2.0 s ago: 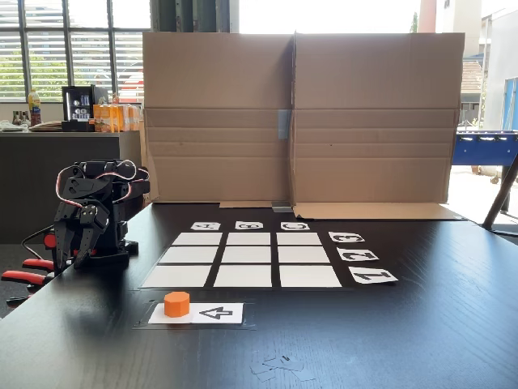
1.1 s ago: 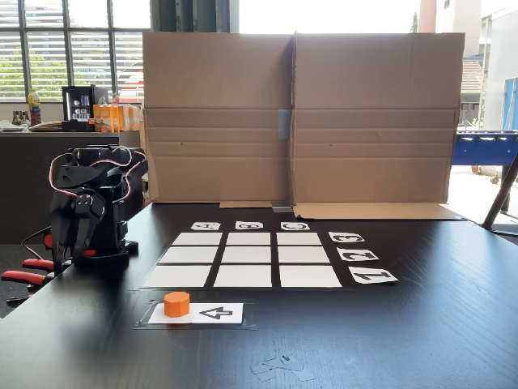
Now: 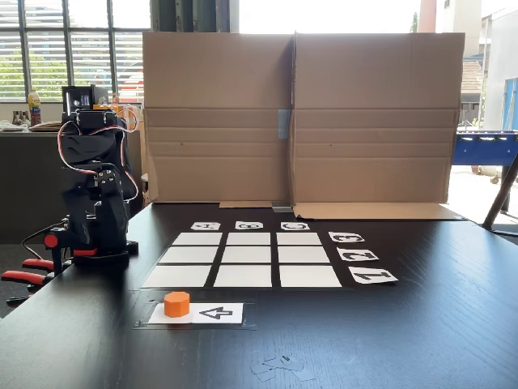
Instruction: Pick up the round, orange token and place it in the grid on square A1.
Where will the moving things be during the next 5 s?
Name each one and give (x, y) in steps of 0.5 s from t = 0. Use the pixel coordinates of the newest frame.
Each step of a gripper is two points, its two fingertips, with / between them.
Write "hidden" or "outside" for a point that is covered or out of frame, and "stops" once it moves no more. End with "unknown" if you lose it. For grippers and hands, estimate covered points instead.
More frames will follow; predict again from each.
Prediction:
orange token: (176, 304) (176, 304) (176, 304) (176, 304) (176, 304) (177, 305) (177, 305) (172, 305) (165, 304) (162, 279) (159, 239)
black robot gripper: (87, 243)/(123, 236) (125, 251)/(159, 245) (154, 266)/(189, 260) (158, 280)/(196, 273) (163, 294)/(203, 286) (161, 303)/(203, 295) (154, 307)/(197, 298) (153, 309)/(188, 304) (151, 309)/(180, 305) (148, 284)/(177, 279) (146, 243)/(174, 238)

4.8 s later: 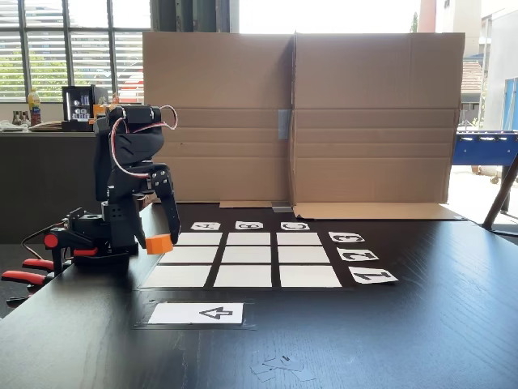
orange token: (159, 244) (160, 230) (160, 225) (159, 243) (163, 260) (168, 267) (172, 269) stops
black robot gripper: (145, 249)/(174, 244) (147, 235)/(174, 229) (148, 229)/(172, 224) (148, 247)/(172, 242) (151, 265)/(176, 259) (157, 271)/(181, 265) (161, 274)/(185, 268) (163, 275)/(186, 269) (163, 276)/(191, 269) (165, 271)/(200, 261) (150, 239)/(192, 225)

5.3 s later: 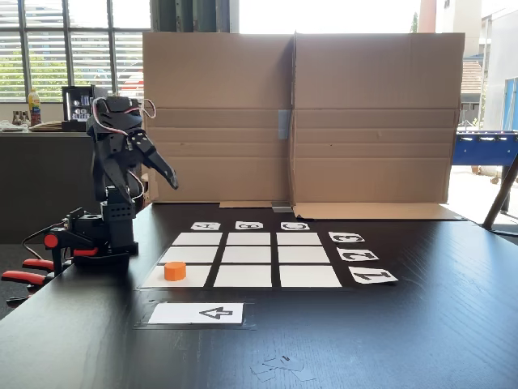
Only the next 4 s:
black robot gripper: (130, 203)/(176, 189) (72, 207)/(117, 201) (61, 239)/(97, 235) (61, 251)/(83, 249) (60, 251)/(78, 249) (59, 250)/(77, 248) stops

